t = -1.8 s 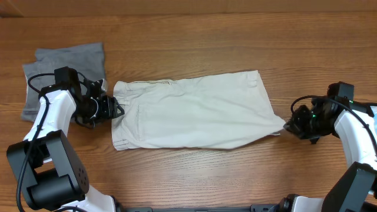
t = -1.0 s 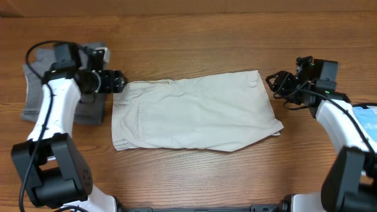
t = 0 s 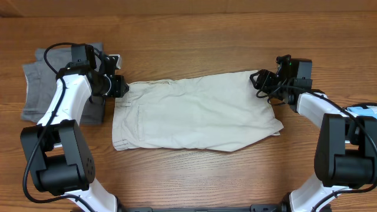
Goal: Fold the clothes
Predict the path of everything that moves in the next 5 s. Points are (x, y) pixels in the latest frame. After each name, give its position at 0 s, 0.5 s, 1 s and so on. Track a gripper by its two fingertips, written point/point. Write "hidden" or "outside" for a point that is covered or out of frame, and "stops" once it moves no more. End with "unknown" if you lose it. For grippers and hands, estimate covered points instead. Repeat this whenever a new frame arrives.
beige shorts: (196, 112) (196, 112) (194, 105) (192, 104) (191, 104) (192, 106) (193, 108) (194, 110) (195, 111) stops
robot's left gripper: (123, 89)/(128, 89) (126, 89)/(126, 89) (117, 82)/(117, 82) (107, 81)/(118, 80) (106, 104)/(123, 98) (123, 120)/(123, 120) (113, 115)/(123, 111) (158, 97)/(161, 97) (163, 129)/(167, 130) (139, 122)/(149, 120) (159, 86)/(163, 86)
robot's right gripper: (251, 77)/(262, 82) (249, 83)/(249, 83) (262, 63)/(262, 63) (262, 63)/(271, 67) (266, 94)/(278, 104) (273, 122)/(273, 122) (285, 120)/(291, 126) (250, 106)/(252, 107) (244, 130)/(244, 130) (265, 133)/(265, 133) (229, 94)/(229, 94)

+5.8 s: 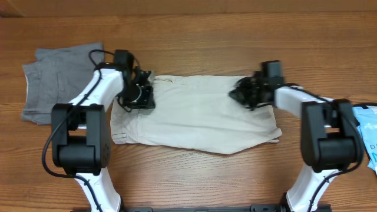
beige shorts: (196, 112) (203, 115) (203, 115) (203, 115) (201, 110) (164, 90) (167, 92) (171, 96) stops
robot's left gripper: (150, 106)/(154, 106) (125, 105)/(134, 102) (112, 111)/(132, 105) (126, 112)/(144, 106) (142, 119)/(142, 119) (110, 67)/(110, 67) (163, 82)/(165, 83) (172, 88)/(199, 88) (147, 69)/(164, 69) (151, 79)/(151, 79) (139, 82)/(143, 82)
robot's right gripper: (232, 95)/(232, 95) (260, 103)/(260, 103) (240, 114)/(242, 116) (235, 124)/(237, 125) (236, 125)/(236, 125) (236, 125)/(236, 125) (236, 127)/(236, 127) (237, 127)/(237, 127) (232, 101)/(233, 101) (191, 105)/(191, 105) (202, 98)/(202, 98)

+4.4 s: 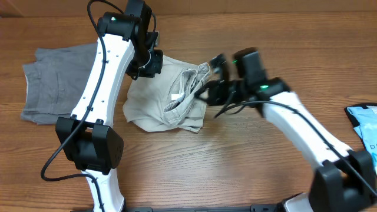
beige shorts: (168, 95) (168, 95) (168, 95) (170, 96) (175, 96) (184, 93) (193, 91) (194, 91) (196, 93) (206, 95) (206, 95)
robot's left gripper: (153, 77)/(153, 77) (139, 82)/(142, 82) (138, 84)/(142, 84) (132, 82)/(148, 82) (134, 94)/(151, 94) (137, 110)/(153, 111) (135, 120)/(153, 121) (135, 101)/(157, 102) (139, 100)/(157, 101) (156, 101)/(170, 102) (167, 95)/(179, 96)
robot's right gripper: (194, 99)/(194, 99) (207, 106)/(207, 106) (184, 108)/(184, 108) (211, 110)/(214, 110) (195, 89)/(202, 89) (227, 73)/(227, 73) (245, 78)/(252, 80) (227, 103)/(236, 106) (229, 117)/(229, 117) (244, 112)/(245, 112) (248, 81)/(258, 87)

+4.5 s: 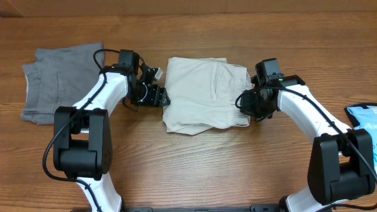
beige shorts: (206, 95) (206, 95) (206, 96) (206, 97) (208, 98) (212, 100) (214, 102) (220, 105) (221, 105) (223, 105) (225, 104)
robot's left gripper: (156, 101)/(170, 102) (167, 95)/(179, 96) (176, 100)/(176, 100) (166, 99)/(178, 99) (171, 79)/(185, 80) (171, 72)/(186, 76) (192, 80)/(192, 80) (162, 61)/(165, 61) (199, 110)/(203, 111) (196, 139)/(201, 142) (200, 118)/(209, 123)
robot's right gripper: (244, 112)/(245, 112) (248, 81)/(258, 87) (250, 96)/(250, 96) (251, 90)/(251, 90) (222, 82)/(222, 82) (234, 101)/(234, 101) (235, 102)/(235, 103) (241, 105)/(241, 105) (235, 88)/(236, 89) (247, 87)/(249, 88) (256, 100)/(258, 102)

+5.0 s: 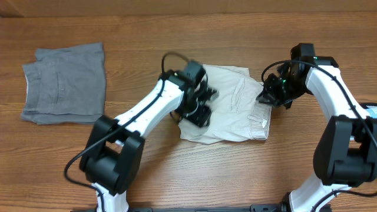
beige shorts: (225, 104) (218, 110) (211, 117) (209, 118) (209, 118) (214, 102) (212, 100) (212, 99) (213, 98) (208, 98) (202, 97)
robot's left gripper: (200, 118)/(209, 123) (198, 103)/(205, 107) (180, 88)/(190, 90) (170, 94)/(180, 96) (182, 134)/(186, 135) (180, 100)/(185, 100) (164, 73)/(175, 73) (184, 113)/(189, 114) (164, 71)/(170, 71) (195, 94)/(204, 96) (197, 108)/(208, 111)
robot's right gripper: (256, 100)/(258, 102) (246, 122)/(249, 124) (237, 139)/(239, 141) (227, 119)/(232, 121) (230, 93)/(233, 93) (235, 112)/(237, 112) (234, 101)/(236, 101) (231, 88)/(234, 88) (229, 112)/(229, 112) (262, 73)/(263, 74) (260, 90)/(260, 90)

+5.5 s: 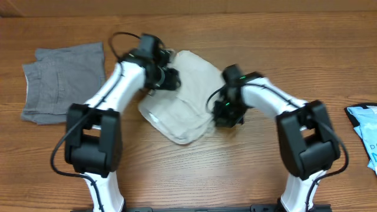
beige shorts: (186, 97) (186, 98) (186, 96) (188, 90) (189, 85) (189, 84) (188, 82) (187, 80) (186, 79) (186, 79) (184, 84)
robot's left gripper: (168, 83)/(180, 84) (153, 89)/(168, 87) (171, 99)/(178, 99) (179, 109)/(186, 109) (159, 90)/(176, 87) (161, 99)/(172, 98) (183, 120)/(187, 121) (158, 107)/(164, 107) (142, 98)/(151, 95) (180, 110)/(184, 111) (163, 120)/(164, 120)
robot's right gripper: (217, 126)/(217, 126) (220, 96)/(222, 96) (225, 92)/(228, 92) (221, 123)/(221, 123) (212, 105)/(220, 105) (223, 81)/(231, 82) (242, 76)/(247, 77) (218, 118)/(218, 118) (216, 96)/(222, 98) (218, 76)/(224, 78) (207, 112)/(209, 113)

